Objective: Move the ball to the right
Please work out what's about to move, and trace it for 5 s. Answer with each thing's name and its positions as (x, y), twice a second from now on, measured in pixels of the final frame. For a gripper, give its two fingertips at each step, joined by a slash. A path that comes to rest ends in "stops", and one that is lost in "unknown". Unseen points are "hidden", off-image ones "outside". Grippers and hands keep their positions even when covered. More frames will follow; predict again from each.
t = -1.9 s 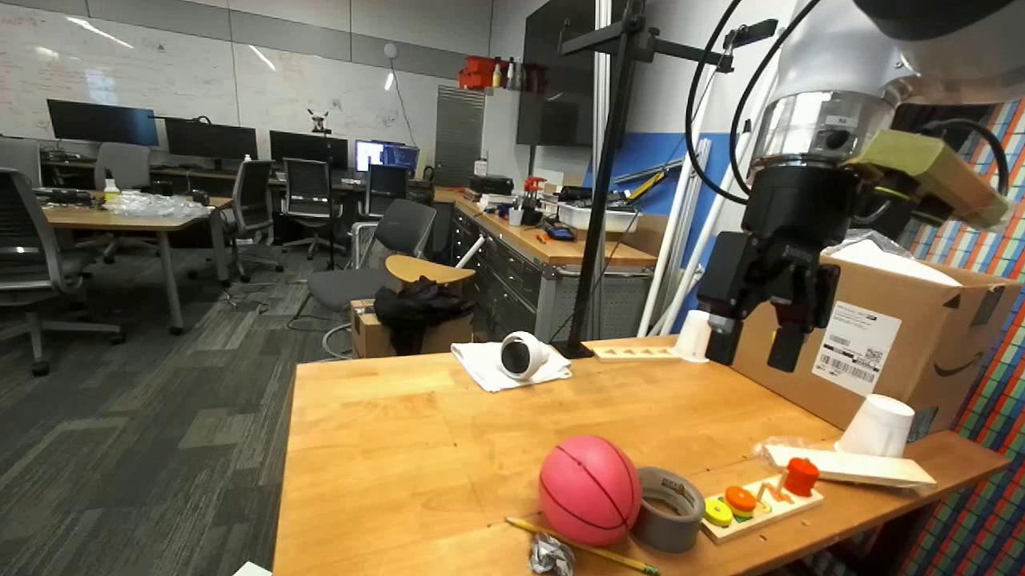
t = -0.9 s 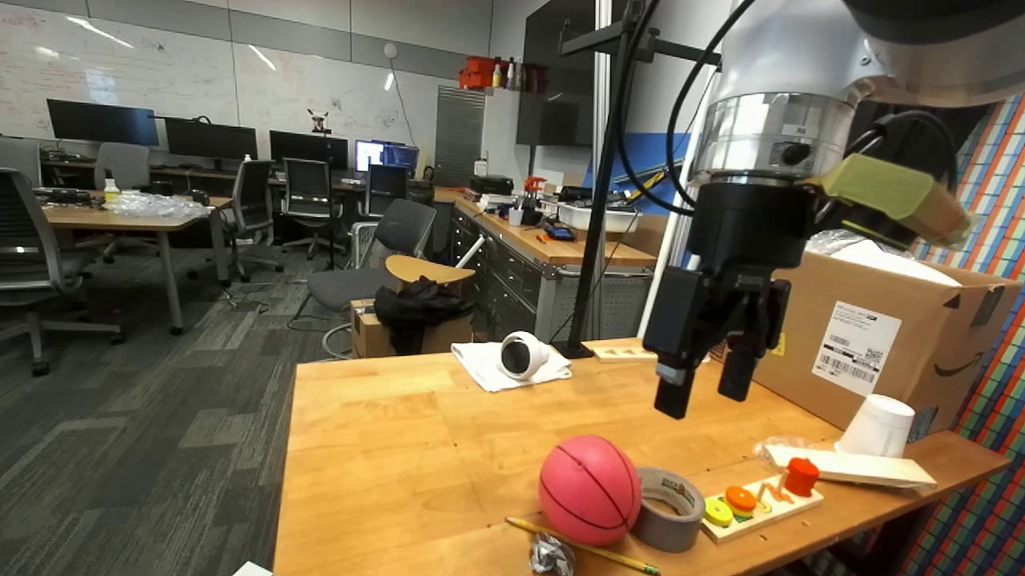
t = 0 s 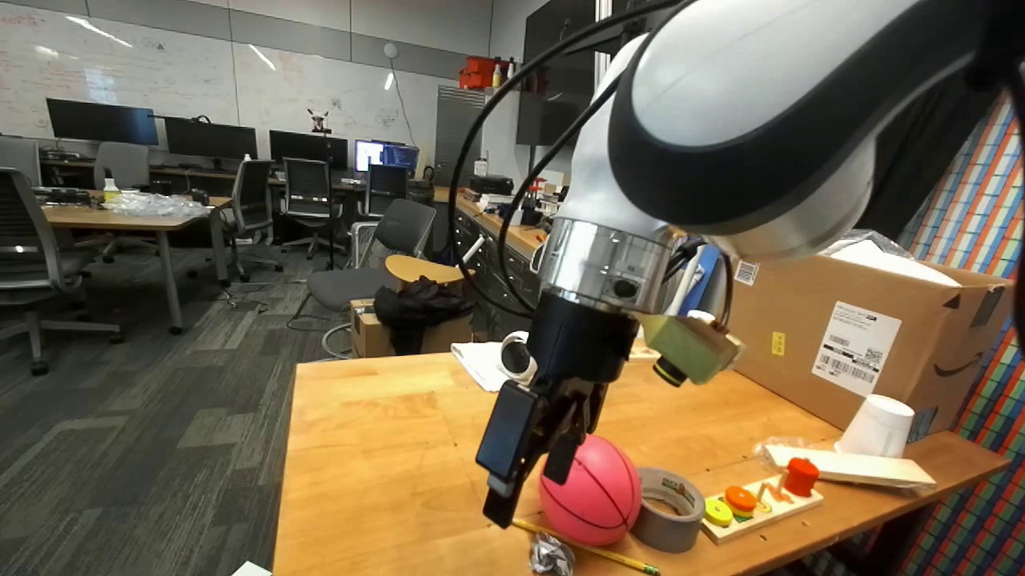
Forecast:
pink basketball: (589, 490) (592, 490) (597, 484) (620, 431) (688, 423) (750, 430) (695, 426) (666, 423) (690, 427) (726, 432) (713, 431)
gray duct tape roll: (663, 509) (663, 509) (666, 507) (684, 493) stops
wooden peg toy with colored discs: (761, 501) (761, 501) (764, 500) (788, 498) stops
gripper: (554, 478)/(502, 517) (538, 523)/(496, 563) (605, 497)/(573, 525) (664, 341)/(634, 352) (632, 318)/(601, 337) (622, 392)/(587, 424) (644, 428)/(609, 460) (646, 417)/(612, 442) (637, 411)/(608, 431) (663, 419)/(638, 432) (709, 413)/(687, 421)

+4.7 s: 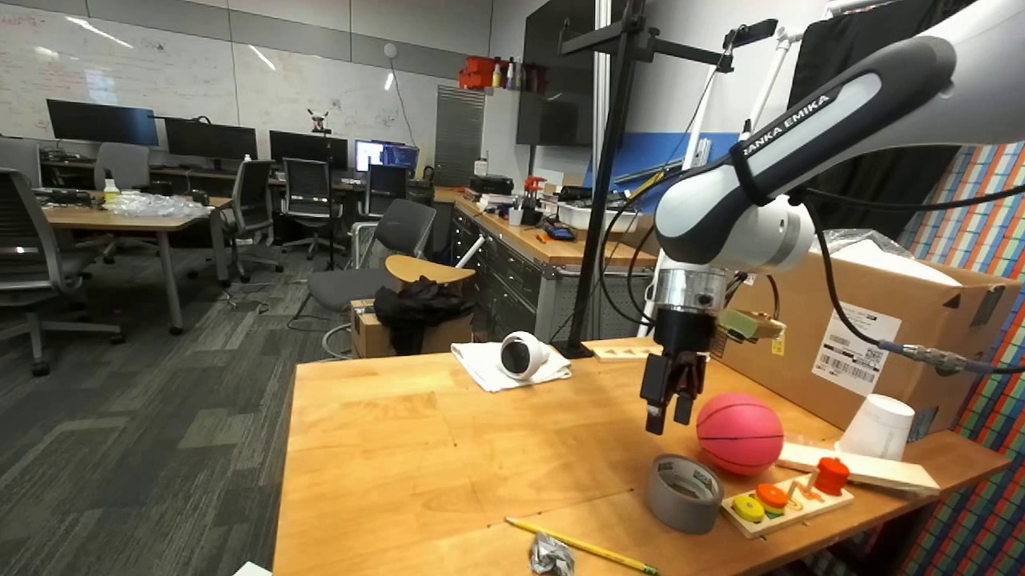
pink basketball: (738, 434) (701, 430) (677, 422) (685, 411) (693, 400) (722, 398) (752, 400) (774, 404) (787, 409) (784, 408) (778, 408)
gripper: (681, 423)/(657, 433) (713, 409)/(695, 415) (695, 410)/(686, 415) (685, 394)/(679, 398) (709, 357)/(701, 370) (712, 304)/(702, 326) (723, 313)/(710, 331) (726, 344)/(709, 357) (724, 382)/(712, 395) (733, 380)/(745, 397) (739, 402)/(771, 416)

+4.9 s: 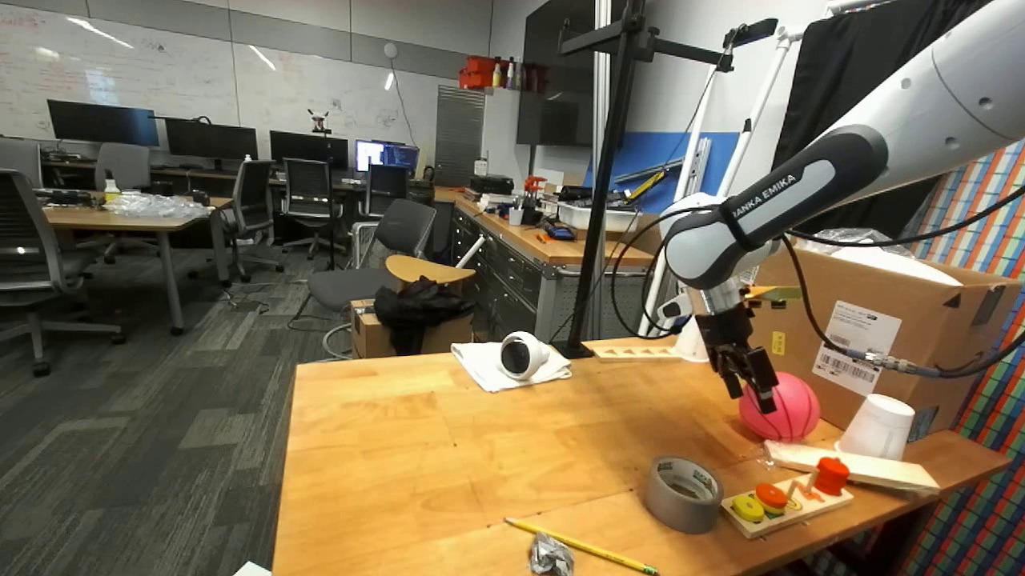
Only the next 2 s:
pink basketball: (778, 408) (780, 408) (804, 402) (799, 407) (796, 410)
gripper: (739, 396)/(769, 410) (750, 428)/(795, 441) (769, 392)/(814, 408) (784, 334)/(820, 359) (781, 334)/(807, 365)

